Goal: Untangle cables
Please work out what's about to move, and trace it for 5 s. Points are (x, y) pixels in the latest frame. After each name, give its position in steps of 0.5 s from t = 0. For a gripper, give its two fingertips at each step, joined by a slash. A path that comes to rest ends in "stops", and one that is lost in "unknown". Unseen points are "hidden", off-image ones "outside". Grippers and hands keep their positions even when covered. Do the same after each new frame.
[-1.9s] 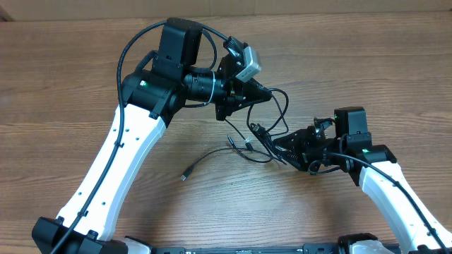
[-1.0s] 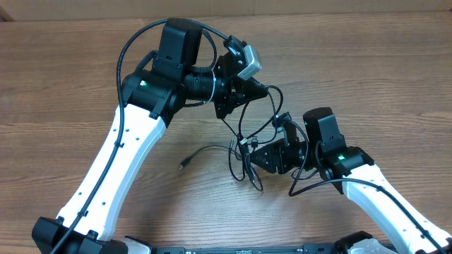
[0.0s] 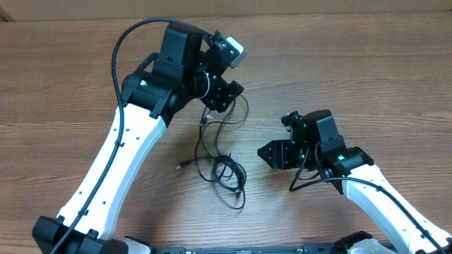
coiled black cable: (228, 175) (224, 179) (222, 181) (222, 181) (222, 181) (222, 181) (225, 173) (236, 157) (250, 146) (254, 149) (257, 155)
loose black cable with white tag: (213, 135) (208, 141) (205, 143) (205, 143) (205, 143) (205, 143) (205, 143) (206, 144) (208, 145) stops
robot's left gripper: (220, 72)/(241, 90) (226, 112)/(244, 123) (220, 143)/(233, 155) (212, 157)/(220, 164) (203, 146)/(218, 159) (211, 152)/(220, 160) (214, 162)/(214, 162) (234, 125)/(235, 125) (244, 130)/(244, 130) (248, 130)/(248, 130) (247, 127)/(251, 131)
robot's right gripper: (261, 153)/(276, 151) (278, 151)/(298, 155) (279, 152)/(298, 156) (298, 157)/(317, 166) (318, 163)/(342, 181) (316, 161)/(340, 179) (316, 161)/(340, 179) (294, 143)/(313, 155) (263, 140)/(276, 137) (271, 142)/(273, 142) (272, 147)/(272, 147)

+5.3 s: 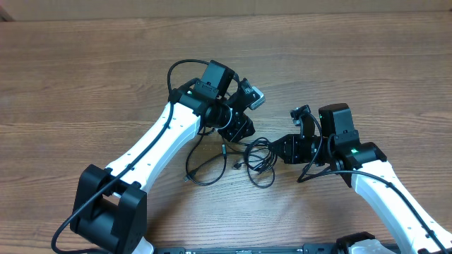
coiled black cable: (259, 159) (261, 165) (261, 167) (257, 166) (257, 158) (260, 147) (255, 137) (254, 134) (254, 133) (255, 132) (255, 140)
robot's left gripper: (245, 125)/(253, 133) (244, 131)/(252, 138) (243, 134)/(250, 146) (249, 145)/(252, 154) (254, 143)/(254, 143) (262, 122)/(262, 122) (247, 113)/(247, 113) (255, 113)/(255, 113) (246, 114)/(246, 114) (251, 115)/(251, 115) (252, 111)/(254, 113)
robot's right gripper: (271, 148)/(271, 148) (288, 170)/(288, 170) (290, 169)/(291, 169) (290, 169)/(291, 169) (285, 162)/(291, 163) (274, 136)/(285, 137) (271, 135)/(281, 136) (268, 136)/(274, 136) (266, 132)/(276, 132) (267, 131)/(273, 130) (269, 137)/(269, 137)

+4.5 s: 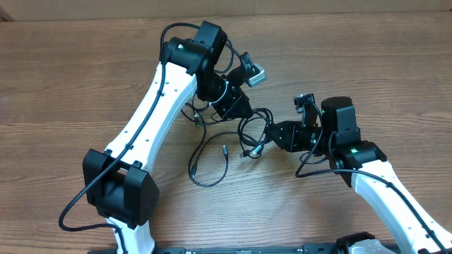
coiled black cable: (255, 132) (255, 140) (254, 147) (255, 153) (257, 158) (260, 163) (260, 166) (260, 168) (260, 168) (248, 148) (249, 139)
robot's left gripper: (251, 115)/(251, 115) (252, 111)/(254, 113) (246, 104)/(254, 114) (238, 111)/(249, 122) (235, 128)/(247, 136) (234, 137)/(246, 144) (236, 137)/(247, 147) (245, 137)/(254, 150) (245, 142)/(253, 155) (241, 143)/(241, 143) (220, 105)/(220, 105)
robot's right gripper: (267, 131)/(273, 130) (269, 137)/(269, 137) (263, 142)/(263, 142) (263, 153)/(264, 153) (264, 152)/(264, 152) (270, 165)/(271, 165) (286, 171)/(304, 175) (287, 171)/(305, 175) (287, 170)/(305, 175) (286, 168)/(305, 172) (271, 129)/(289, 130)

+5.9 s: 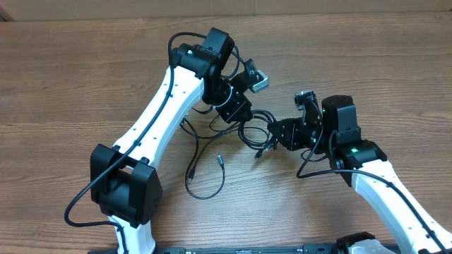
coiled black cable: (256, 131) (257, 132) (255, 134) (252, 136) (251, 138) (251, 139) (252, 137) (249, 122) (237, 102) (237, 106) (240, 128)
loose black cable with white tag: (207, 146) (207, 147) (206, 147) (206, 147) (206, 147) (206, 147) (206, 147) (203, 144) (198, 138) stops
robot's left gripper: (250, 118)/(250, 118) (248, 113)/(255, 122) (245, 107)/(254, 119) (249, 93)/(259, 103) (234, 109)/(247, 119) (234, 114)/(247, 125) (241, 121)/(244, 123) (246, 111)/(246, 111) (233, 90)/(233, 90) (232, 94)/(232, 94) (244, 94)/(244, 95)
robot's right gripper: (270, 127)/(275, 126) (271, 133)/(271, 133) (268, 130)/(268, 130) (265, 133)/(265, 133) (262, 135)/(262, 135) (262, 135)/(262, 135) (262, 135)/(262, 135) (259, 140)/(267, 137) (275, 147)/(275, 147) (265, 133)/(279, 130) (262, 113)/(272, 114)

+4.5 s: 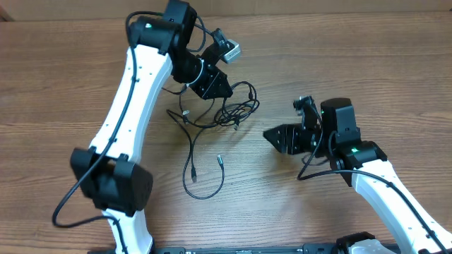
coiled black cable: (237, 106) (240, 128) (242, 141) (242, 141) (242, 141) (242, 141) (242, 141) (242, 141) (245, 124) (249, 102) (254, 117)
robot's left gripper: (232, 94)/(232, 94) (244, 94)/(244, 95) (247, 99)/(248, 102) (199, 99)/(208, 102) (175, 100)/(185, 102) (166, 115)/(178, 117) (194, 113)/(220, 130) (217, 117)/(234, 132) (226, 133)/(226, 133) (238, 87)/(238, 87) (242, 98)/(243, 98)
robot's right gripper: (265, 133)/(279, 130) (262, 113)/(272, 114) (271, 127)/(283, 132) (285, 139)/(304, 147) (285, 139)/(305, 148) (285, 139)/(306, 148) (286, 139)/(306, 148) (286, 139)/(306, 148) (283, 138)/(307, 148) (268, 125)/(291, 133) (266, 120)/(277, 123)

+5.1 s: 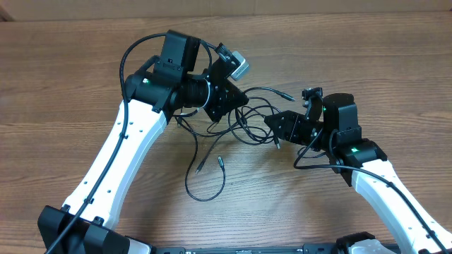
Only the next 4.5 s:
coiled black cable: (255, 120) (251, 130) (245, 133) (242, 134) (242, 132) (242, 133) (244, 138) (244, 139) (241, 133) (239, 130)
robot's left gripper: (246, 100)/(246, 100) (243, 106)/(250, 113) (239, 109)/(248, 117) (222, 109)/(235, 120) (226, 122)/(238, 132) (240, 118)/(250, 128) (236, 125)/(240, 128) (208, 110)/(212, 113) (211, 109)/(226, 118) (221, 108)/(221, 108)
robot's right gripper: (267, 120)/(277, 123) (270, 118)/(270, 118) (260, 119)/(260, 119) (258, 118)/(258, 118) (255, 116)/(255, 116) (255, 117)/(255, 117) (254, 117)/(254, 117) (267, 128)/(267, 128) (252, 109)/(252, 109) (251, 115)/(251, 115)

